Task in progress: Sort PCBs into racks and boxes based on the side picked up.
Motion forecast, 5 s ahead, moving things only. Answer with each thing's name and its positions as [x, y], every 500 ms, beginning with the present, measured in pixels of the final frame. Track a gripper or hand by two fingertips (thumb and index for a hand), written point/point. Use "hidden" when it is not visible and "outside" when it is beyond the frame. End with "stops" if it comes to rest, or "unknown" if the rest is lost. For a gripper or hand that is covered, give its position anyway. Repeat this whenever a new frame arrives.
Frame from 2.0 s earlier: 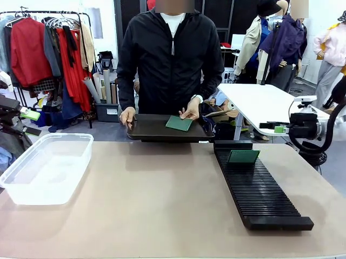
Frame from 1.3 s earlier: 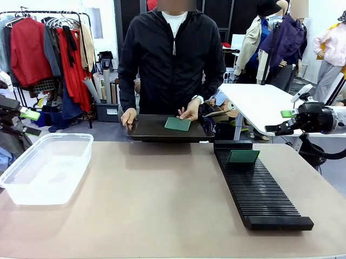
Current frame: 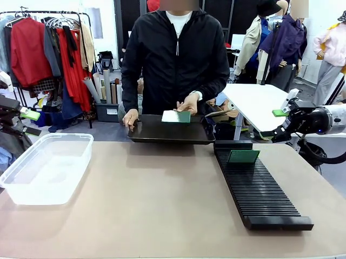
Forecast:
green circuit board: [176, 117] [169, 110] [166, 115] [167, 117] [168, 118] [170, 119] [172, 120] [176, 120] [181, 121] stops
hand on the left: [131, 124]/[132, 130] [129, 124]/[131, 131] [127, 125]/[129, 132] [124, 126]/[126, 133] [123, 127]/[125, 133] [124, 127]/[127, 133] [126, 127]/[128, 133] stops
hand on the right: [178, 110]/[174, 110] [170, 104]/[165, 103] [169, 108]/[167, 106] [169, 110]/[167, 108] [170, 111]/[168, 110] [172, 112]/[169, 110] [174, 113]/[171, 111] [177, 113]/[174, 111] [182, 114]/[178, 111] stops
robot's right gripper: [262, 135]/[274, 113] [262, 135]/[274, 113] [262, 135]/[274, 113] [262, 135]/[274, 113] [262, 135]/[274, 113] [256, 135]/[265, 115] [242, 132]/[249, 113] [227, 130]/[231, 112] [213, 131]/[215, 114] [205, 129]/[207, 113] [197, 127]/[199, 112]

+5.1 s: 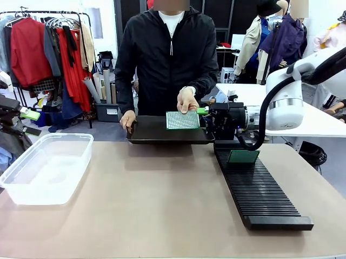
green circuit board: [183, 120] [182, 119] [180, 118] [179, 116] [178, 116] [179, 117] [179, 118] [180, 118] [180, 118] [192, 116] [206, 113]
hand on the left: [128, 126]/[130, 133] [129, 126]/[131, 133] [128, 126]/[130, 133] [127, 126]/[130, 133] [127, 126]/[129, 133] [126, 127]/[128, 133] [126, 127]/[129, 134] [125, 127]/[128, 133] [123, 126]/[125, 132] [122, 125]/[124, 131] [122, 124]/[124, 130]
hand on the right: [184, 113]/[181, 110] [183, 112]/[180, 110] [181, 111]/[178, 108] [180, 109]/[177, 107] [179, 109]/[176, 107] [180, 109]/[176, 107] [180, 109]/[177, 107] [180, 110]/[177, 107] [195, 110]/[198, 115] [198, 112]/[202, 120] [198, 114]/[202, 125]
robot's right gripper: [196, 126]/[198, 111] [191, 123]/[192, 109] [187, 121]/[188, 108] [184, 118]/[185, 110] [185, 114]/[185, 113] [185, 115]/[185, 115] [186, 116]/[186, 115] [186, 115]/[186, 115] [186, 115]/[186, 115] [187, 115]/[187, 115] [204, 111]/[204, 111]

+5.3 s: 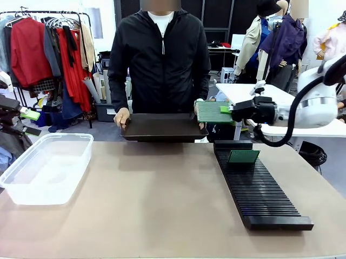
green circuit board: [215, 112] [240, 116] [254, 130] [259, 145] [263, 156] [263, 162] [262, 168] [260, 170] [258, 170] stops
black tray: [164, 127] [167, 126] [172, 125] [172, 126] [168, 127] stops
hand on the left: [122, 123]/[124, 129] [126, 123]/[127, 129] [130, 120]/[131, 126] [132, 121]/[133, 127] [127, 122]/[128, 128] stops
hand on the right: [198, 115]/[202, 128] [207, 119]/[205, 128] [213, 119]/[209, 128] [213, 121]/[210, 129] [209, 121]/[206, 129] stops
robot's right gripper: [221, 110]/[221, 110] [246, 113]/[247, 113] [262, 126]/[262, 126] [265, 143]/[266, 143] [270, 154]/[270, 154] [270, 159]/[270, 160] [271, 167]/[271, 168] [268, 169]/[269, 169] [264, 169]/[265, 169] stops

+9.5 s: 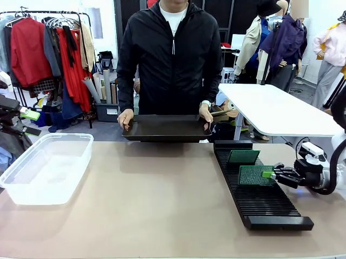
robot's right gripper: [263, 174]/[263, 174] [263, 174]/[263, 174] [263, 175]/[263, 175] [263, 172]/[264, 174] [262, 170]/[269, 177] [263, 166]/[274, 176] stops

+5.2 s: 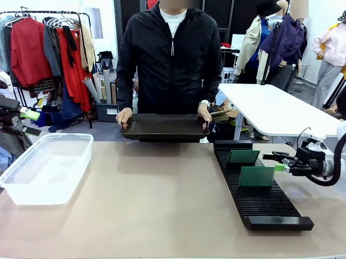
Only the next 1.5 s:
robot's right gripper: [263, 158]/[275, 168] [266, 145]/[279, 150] [276, 147]/[288, 134] [282, 148]/[291, 126]

